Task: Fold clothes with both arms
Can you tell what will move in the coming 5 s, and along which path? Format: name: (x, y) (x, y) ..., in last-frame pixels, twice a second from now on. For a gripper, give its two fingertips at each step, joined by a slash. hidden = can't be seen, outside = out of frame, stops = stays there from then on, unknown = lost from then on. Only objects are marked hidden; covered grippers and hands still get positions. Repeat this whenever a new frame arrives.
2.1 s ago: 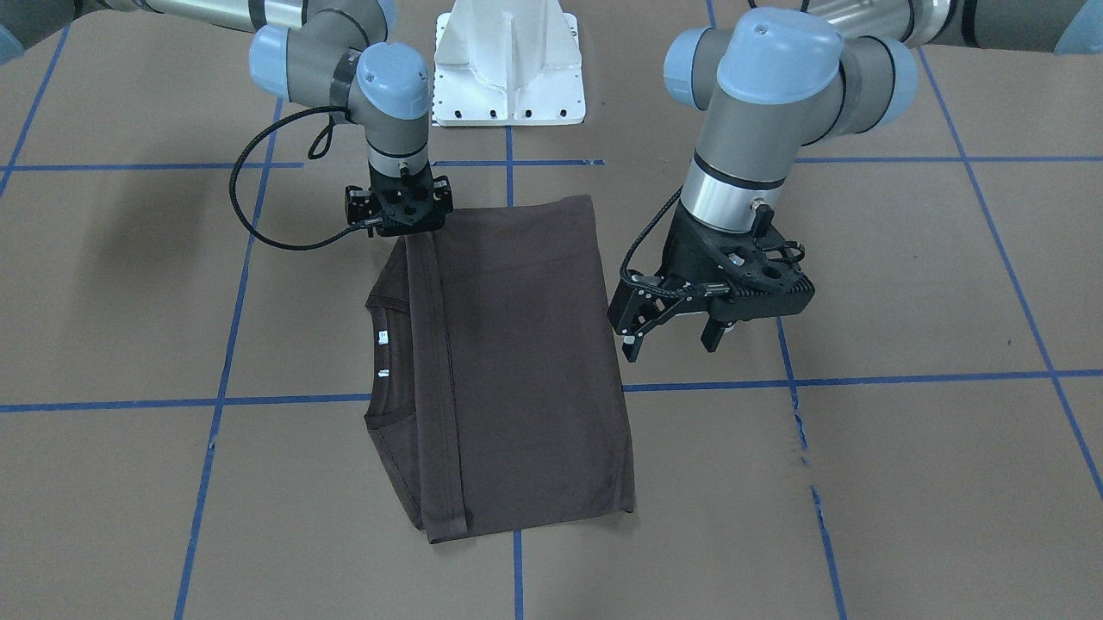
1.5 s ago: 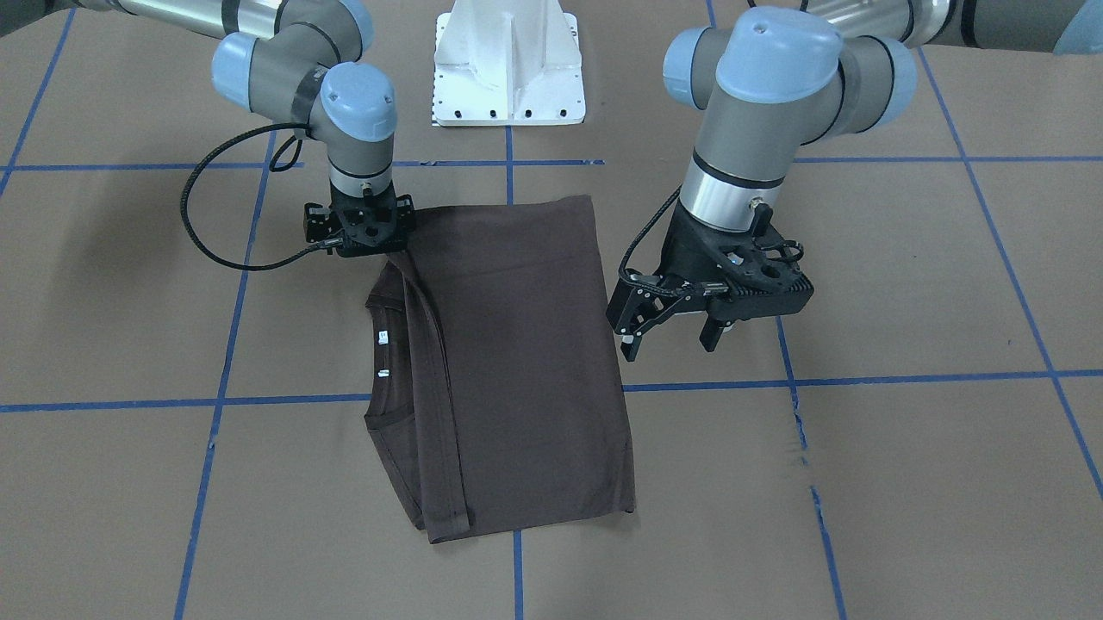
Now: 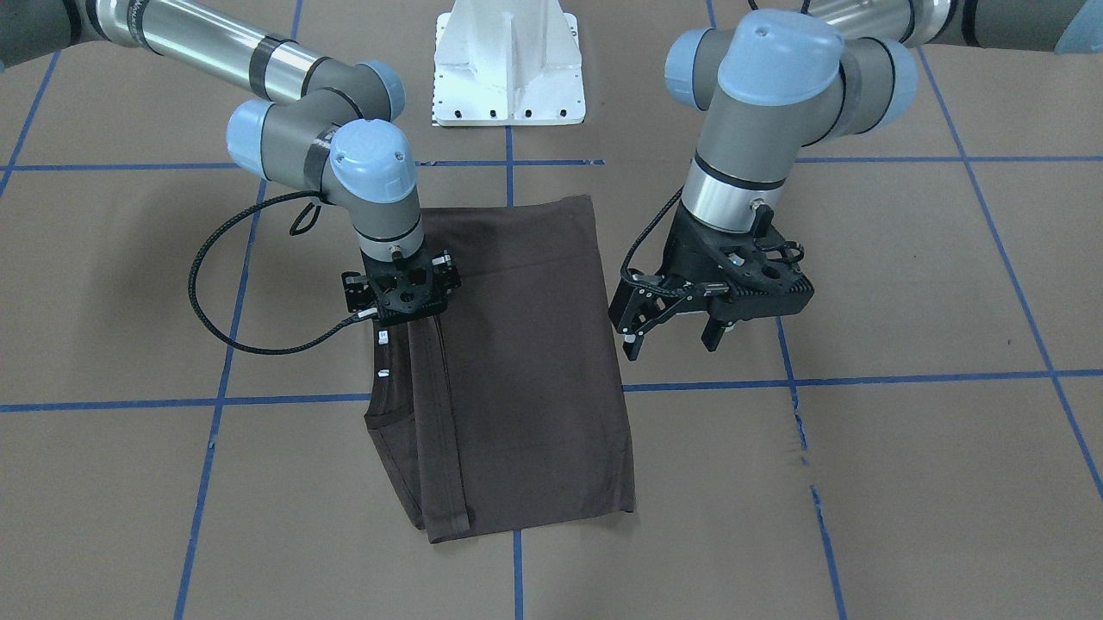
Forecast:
robot's left gripper: (705, 349)/(633, 356) (705, 349)/(633, 356) (704, 348)/(632, 356) (702, 347)/(629, 354) (700, 343)/(627, 350) (695, 333)/(621, 337) (691, 324)/(615, 326) (689, 321)/(613, 322) (690, 316)/(618, 319) (693, 311)/(622, 313) (690, 302)/(619, 302)
robot's right gripper: (438, 300)/(379, 315) (426, 296)/(368, 308) (394, 307)/(334, 318) (343, 314)/(279, 326) (407, 341)/(342, 356) (425, 377)/(361, 391) (395, 402)/(330, 414) (349, 436)/(279, 446) (382, 440)/(310, 454) (422, 417)/(357, 434) (430, 437)/(364, 453)

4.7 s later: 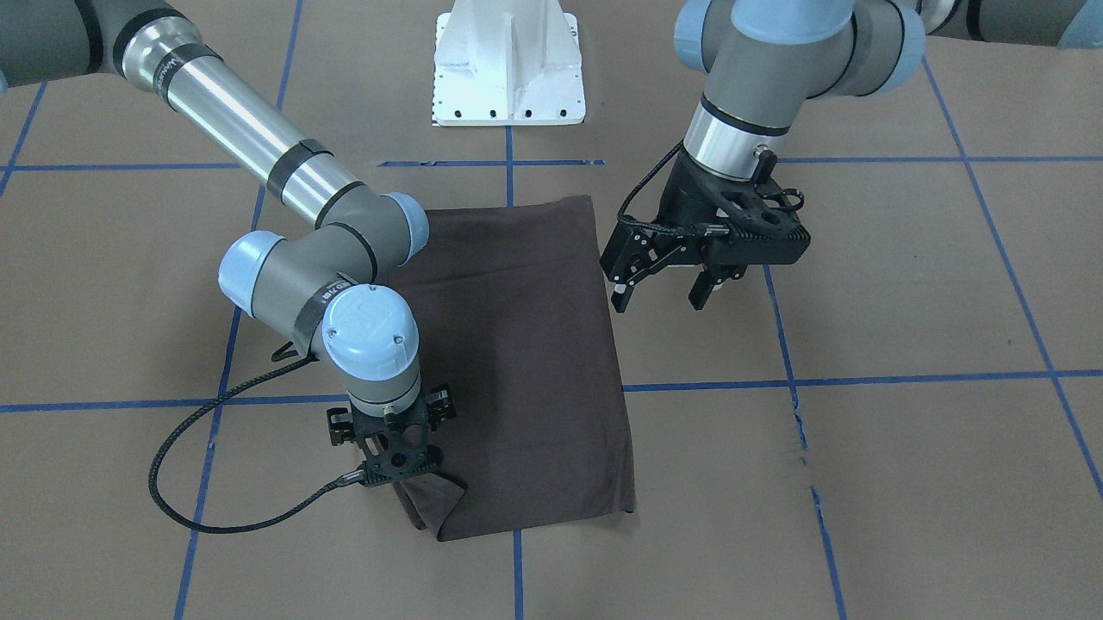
robot's left gripper: (692, 307)/(620, 309) (690, 301)/(618, 301) (689, 298)/(617, 299) (686, 291)/(617, 293) (645, 235)/(591, 247) (603, 201)/(558, 221) (595, 196)/(556, 218) (599, 200)/(564, 222) (599, 203)/(567, 222) (591, 210)/(574, 220) (586, 214)/(580, 217)
robot's right gripper: (430, 426)/(365, 441) (419, 451)/(352, 466) (360, 502)/(288, 514) (370, 511)/(293, 524) (384, 421)/(308, 434) (360, 320)/(289, 329) (380, 286)/(311, 295) stops

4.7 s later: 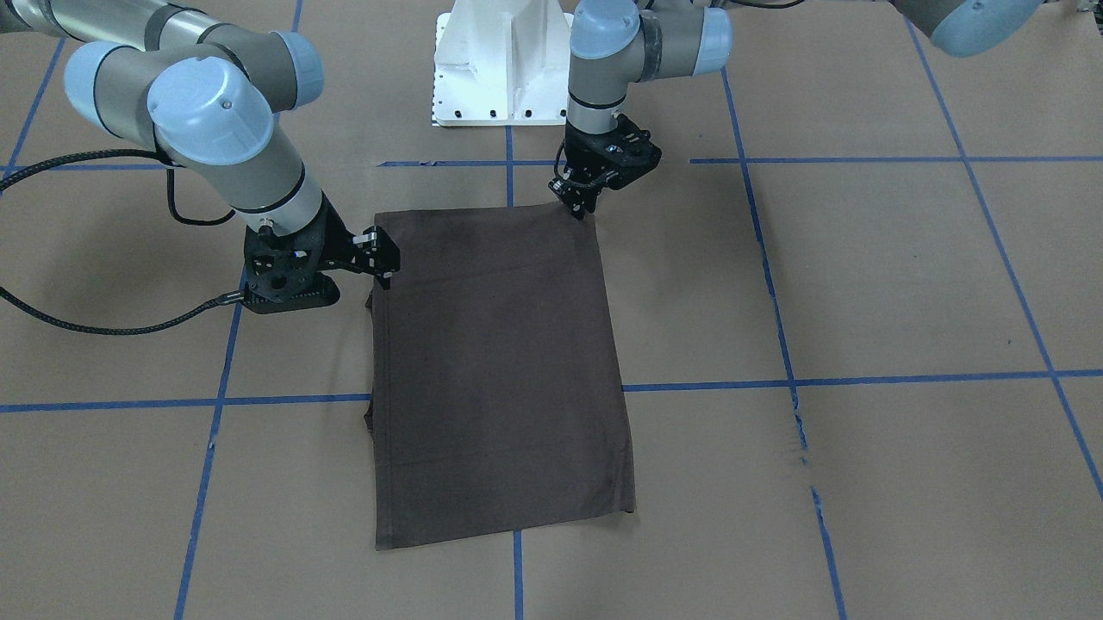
robot's left gripper: (587, 212)/(577, 218) (594, 209)/(576, 220) (607, 196)/(567, 221) (606, 194)/(567, 218) (603, 194)/(566, 216) (596, 198)/(569, 215) (577, 205)/(576, 206) stops
robot's right gripper: (386, 285)/(318, 294) (386, 285)/(318, 294) (385, 286)/(317, 294) (385, 286)/(317, 294) (384, 286)/(316, 295) (384, 287)/(315, 295) (383, 287)/(315, 295) (389, 283)/(321, 287) (447, 244)/(391, 230) (458, 229)/(412, 209) (440, 230)/(396, 208)

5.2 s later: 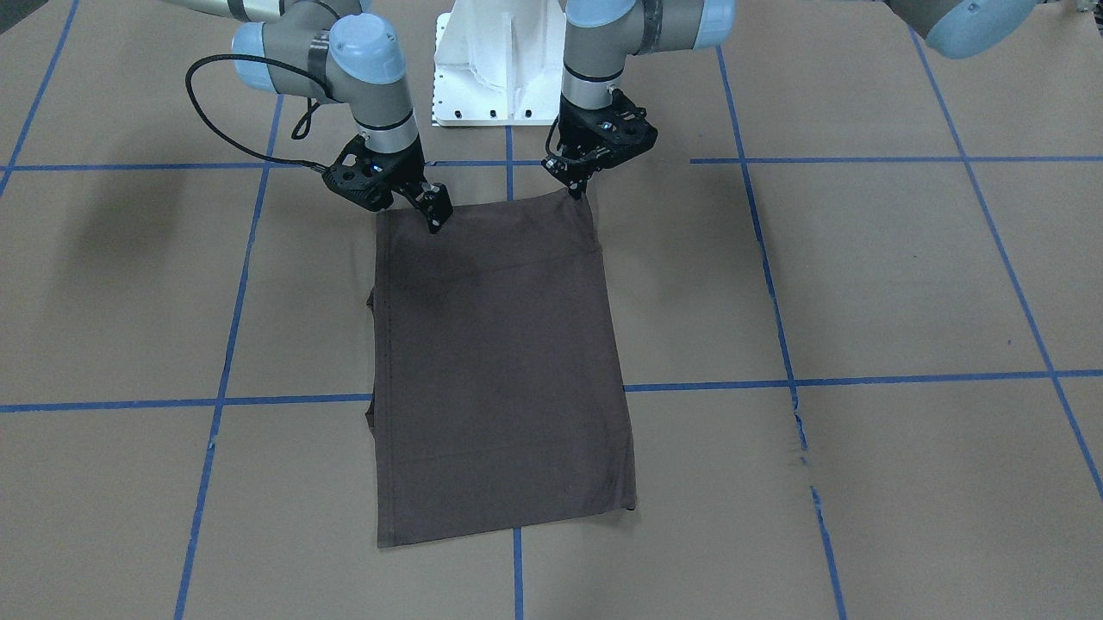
dark brown shirt: (498, 367) (498, 366) (498, 364) (498, 358) (500, 332) (502, 306) (504, 288) (507, 314) (510, 341) (512, 362) (514, 372)
robot's left gripper: (577, 197)/(575, 197) (577, 197)/(576, 197) (577, 197)/(576, 198) (577, 197)/(576, 197) (577, 196)/(575, 197) (575, 169)/(573, 170) (569, 111)/(568, 112) (578, 128)/(577, 128) (596, 233)/(594, 233) (663, 415)/(654, 420) (748, 464)/(699, 487)
robot's right gripper: (436, 231)/(392, 209) (433, 232)/(390, 210) (428, 231)/(395, 214) (426, 228)/(410, 220) (430, 224)/(428, 223) (437, 202)/(435, 201) (435, 147)/(432, 146) (439, 191)/(437, 190) (446, 298)/(443, 297) (440, 416)/(426, 408) (396, 476)/(338, 449)

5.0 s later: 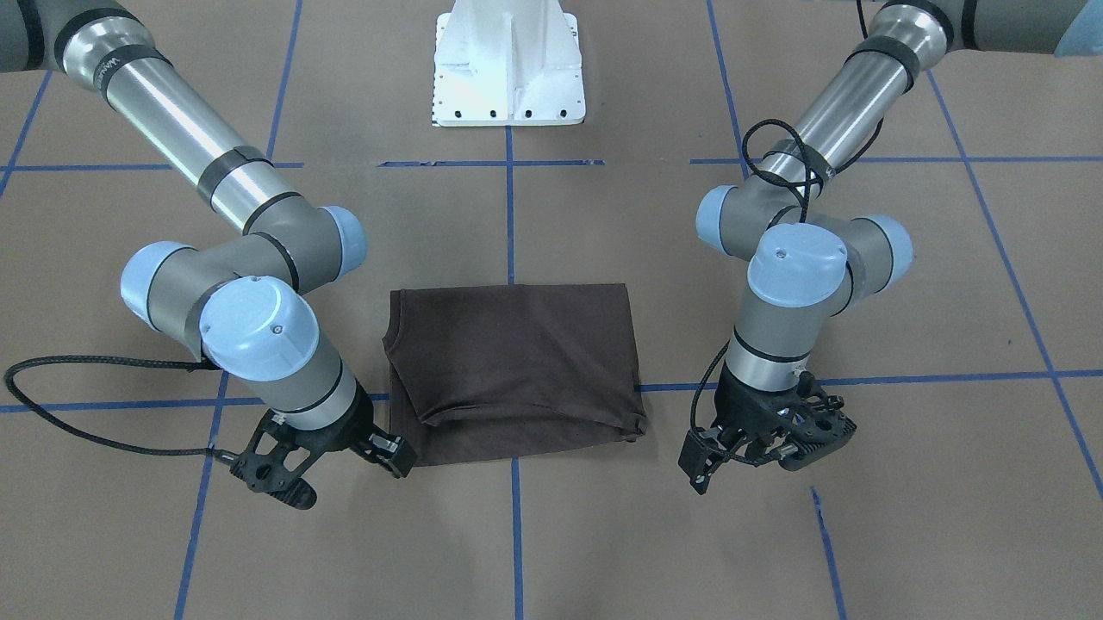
robot's left gripper: (749, 463)/(698, 486) (836, 410)/(776, 418) outside/(1061, 324) outside outside outside outside stops
robot's right gripper: (393, 478)/(335, 451) (189, 505)/(110, 495) outside outside outside outside outside stops

